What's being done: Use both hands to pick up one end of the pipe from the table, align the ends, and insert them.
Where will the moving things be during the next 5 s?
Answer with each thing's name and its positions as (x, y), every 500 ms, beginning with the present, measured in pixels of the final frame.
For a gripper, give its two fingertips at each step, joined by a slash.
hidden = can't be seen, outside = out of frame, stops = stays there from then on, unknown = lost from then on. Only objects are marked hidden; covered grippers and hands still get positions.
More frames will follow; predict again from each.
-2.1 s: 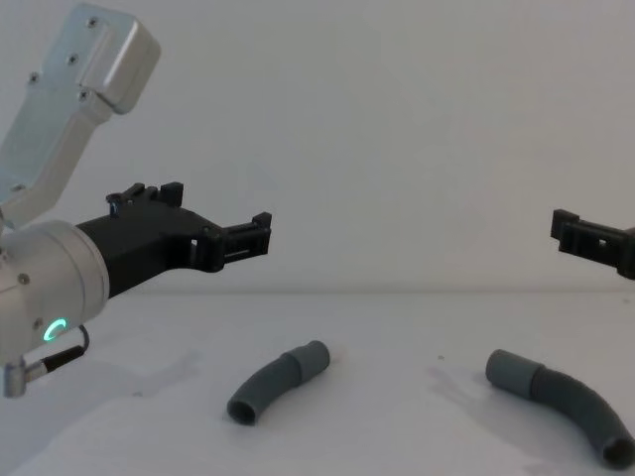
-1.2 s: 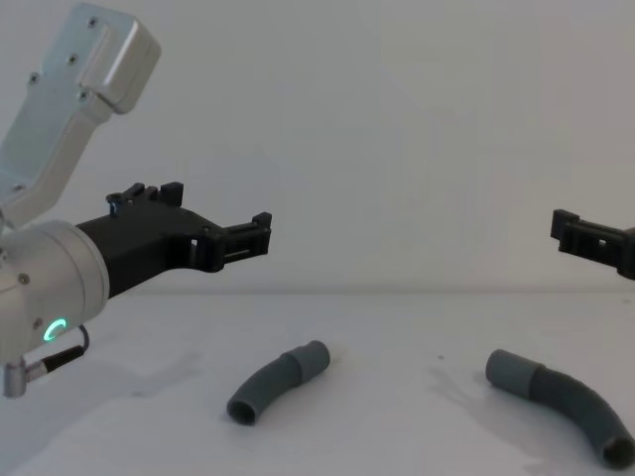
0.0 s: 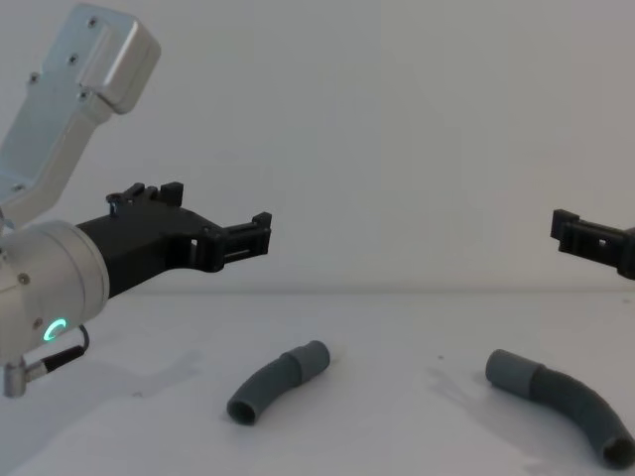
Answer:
left gripper: (266, 231)/(177, 195) (266, 231)/(177, 195) (266, 231)/(177, 195) (266, 231)/(177, 195) (266, 231)/(177, 195) (266, 231)/(177, 195) (266, 231)/(177, 195) (268, 236)/(180, 199) (282, 266)/(197, 230) (294, 300)/(215, 266) (301, 326)/(227, 293)

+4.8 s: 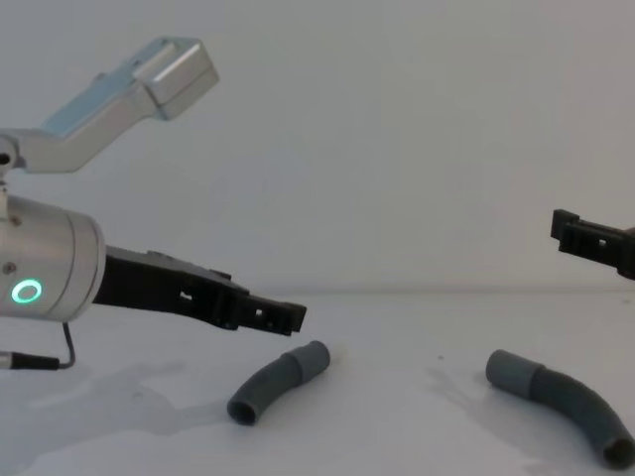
left gripper: (299, 318)/(224, 285) (304, 338)/(231, 304) (310, 356)/(240, 323) (315, 370)/(250, 337) (319, 381)/(256, 347) (326, 381)/(265, 347) (330, 381)/(270, 348) (330, 384)/(269, 352) (325, 383)/(271, 356) (315, 379)/(279, 360) (313, 379)/(283, 362)

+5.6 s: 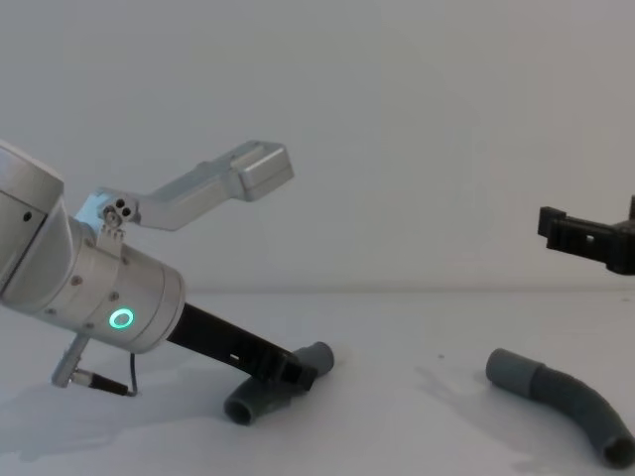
right gripper: (544, 224)/(633, 208) (546, 267)/(633, 251) (548, 310)/(633, 293) (548, 341)/(632, 321) (546, 368)/(629, 346) (545, 396)/(626, 371) (533, 407)/(613, 382) (523, 409)/(603, 385) (523, 410)/(597, 387) (537, 407)/(587, 390) (552, 404)/(578, 392)

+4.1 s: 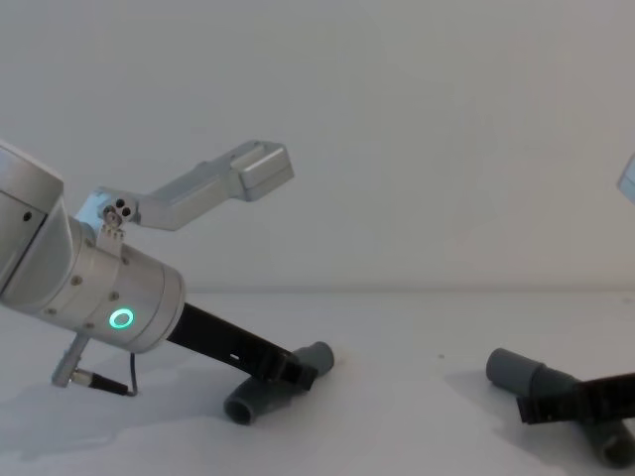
gray corrugated pipe with white connector: (282, 382) (282, 382) (282, 382) (280, 368) (280, 330) (286, 301) (291, 296) (298, 298) (307, 306) (314, 314) (315, 320)
gray corrugated pipe with socket end: (568, 402) (567, 402) (567, 401) (564, 380) (554, 326) (550, 293) (550, 299) (553, 314) (558, 334) (562, 352) (562, 361)
left gripper: (310, 378)/(289, 365) (310, 378)/(289, 365) (310, 378)/(289, 365) (308, 366)/(288, 352) (308, 332)/(288, 315) (312, 306)/(292, 283) (312, 304)/(295, 275) (316, 308)/(302, 276) (323, 318)/(312, 283) (328, 326)/(320, 290) (328, 332)/(322, 296)
right gripper: (523, 410)/(596, 388) (541, 406)/(585, 390) (553, 404)/(578, 391) (552, 382)/(575, 371) (543, 328)/(570, 318) (541, 297)/(572, 284) (549, 309)/(576, 289) (558, 327)/(581, 303) (568, 351)/(586, 323) (576, 372)/(590, 340) (573, 380)/(585, 348)

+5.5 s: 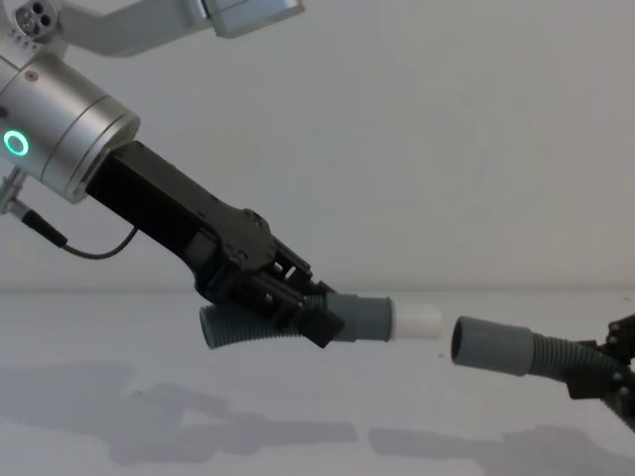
gray corrugated pipe with socket end: (559, 365) (554, 364) (550, 362) (547, 361) (544, 360) (540, 359) (536, 359) (534, 361) (532, 360) (529, 357) (527, 354)
right gripper: (570, 384)/(582, 353) (565, 383)/(577, 352) (561, 382)/(574, 351) (557, 380)/(571, 349) (553, 377)/(567, 346) (548, 375)/(562, 345) (544, 377)/(558, 347) (541, 380)/(555, 349) (539, 378)/(552, 347) (536, 375)/(549, 344) (532, 372)/(545, 342)

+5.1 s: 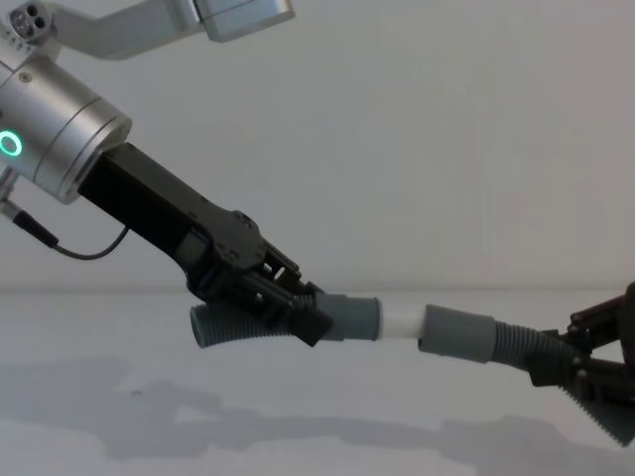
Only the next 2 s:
gray corrugated pipe with white connector: (310, 319) (322, 322) stops
gray corrugated pipe with socket end: (527, 354) (523, 351) (518, 348) stops
left gripper: (321, 332)/(316, 296) (334, 335)/(328, 298) stops
right gripper: (532, 372)/(545, 342) (525, 369)/(538, 341) (521, 367)/(534, 338) stops

